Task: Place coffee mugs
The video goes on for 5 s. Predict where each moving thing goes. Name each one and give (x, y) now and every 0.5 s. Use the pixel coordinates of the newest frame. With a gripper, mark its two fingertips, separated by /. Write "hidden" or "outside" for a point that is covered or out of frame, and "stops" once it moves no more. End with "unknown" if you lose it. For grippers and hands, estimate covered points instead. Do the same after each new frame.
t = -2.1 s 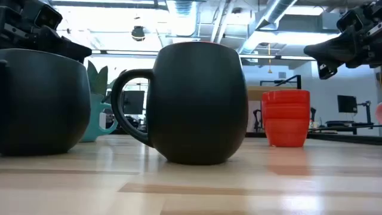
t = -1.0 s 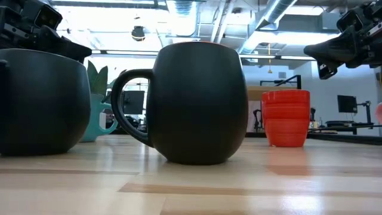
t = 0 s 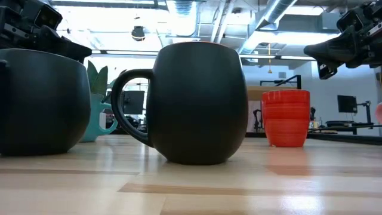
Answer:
teal mug: (91, 118) (91, 118) (91, 118) (91, 118) (91, 118) (91, 118) (91, 118) (91, 118) (91, 109) (131, 27) (192, 37)
robot's left gripper: (89, 53)/(89, 53) (89, 53)/(89, 53) (99, 21)/(99, 20) (115, 32)/(111, 19) (119, 32)/(118, 15) (103, 82)/(112, 75) (88, 90)/(96, 86) (79, 112)/(82, 115) (83, 96)/(83, 96) (137, 12)/(137, 12) (195, 30)/(195, 30)

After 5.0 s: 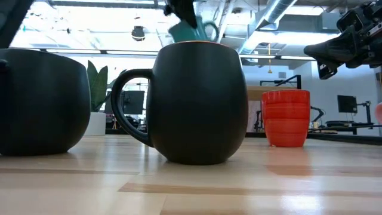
robot's left gripper: (195, 30)/(195, 30) (182, 61)/(182, 61) (182, 69)/(182, 69) (182, 70)/(182, 70) (181, 68)/(184, 67) (178, 29)/(182, 25) outside outside outside outside outside
robot's right gripper: (305, 51)/(304, 53) (305, 51)/(304, 53) (305, 51)/(304, 53) (305, 51)/(304, 53) (305, 51)/(304, 53) (305, 51)/(304, 53) (305, 51)/(304, 53) (305, 51)/(304, 53) (306, 32)/(304, 34) (293, 16)/(291, 21) (288, 45)/(283, 55)

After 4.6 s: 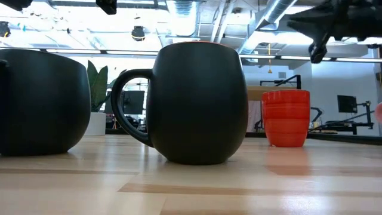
red ribbed mug: (286, 118) (286, 118) (286, 118) (276, 102) (243, 49) hidden hidden hidden hidden hidden hidden
robot's left gripper: outside outside outside outside outside outside outside outside outside (139, 2)/outside (139, 2)/outside
robot's right gripper: (288, 17)/(285, 23) (288, 56)/(282, 65) (281, 99)/(277, 101) (277, 95)/(277, 95) outside (210, 34)/(210, 34) (208, 60)/(208, 60) (206, 59)/(209, 60) (205, 58)/(208, 59) (214, 43)/(216, 45) (246, 26)/(245, 30)

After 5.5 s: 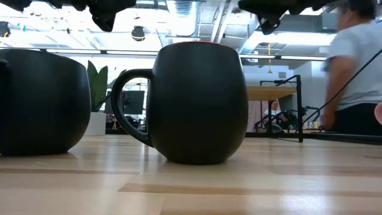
black round mug: (39, 102) (39, 102) (39, 102) (87, 59) (146, 6) (187, 29) (178, 49) (172, 60) hidden hidden hidden
robot's left gripper: (135, 1)/outside (101, 41)/(84, 29) (80, 79)/(58, 75) (71, 102)/(60, 103) (156, 4)/(155, 4) (186, 33)/(186, 33) (177, 51)/(177, 51) (169, 65)/(169, 65) (173, 67)/(174, 67) (177, 61)/(179, 61) (179, 43)/(183, 42)
robot's right gripper: outside/(237, 4) (227, 20)/(224, 26) (227, 19)/(225, 25) (227, 18)/(224, 24) outside/(233, 3) outside outside stops

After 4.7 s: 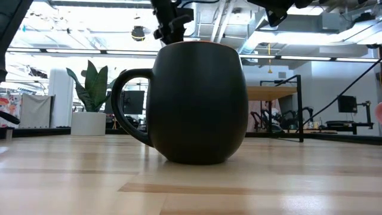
pink mug: (380, 113) (380, 113) (380, 113) (380, 113) (380, 113) (380, 113) (380, 113) (381, 113) (363, 102) (289, 37) (263, 45)
robot's left gripper: (179, 56)/(182, 56) (183, 30)/(186, 27) (177, 17)/(177, 11) (129, 11)/(125, 3) (133, 33)/(129, 27) stops
robot's right gripper: outside outside (245, 7)/(241, 13) (221, 20)/(220, 27) (250, 15)/(244, 31) (381, 50)/(377, 56) outside outside outside (277, 1)/(277, 2) (259, 39)/(259, 39)

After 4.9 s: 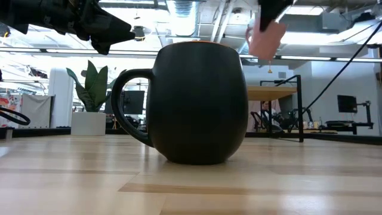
pink mug: (265, 39) (257, 68) (257, 73) stops
robot's left gripper: (134, 35)/(130, 29) (134, 35)/(130, 29) (134, 35)/(130, 29) (134, 35)/(130, 29) (133, 40)/(129, 34) stops
robot's right gripper: (262, 32)/(263, 32) (253, 60)/(254, 60) (252, 68)/(253, 68) (251, 65)/(255, 64) (261, 26)/(264, 28) outside/(350, 2) outside outside outside outside (252, 11)/(253, 12)

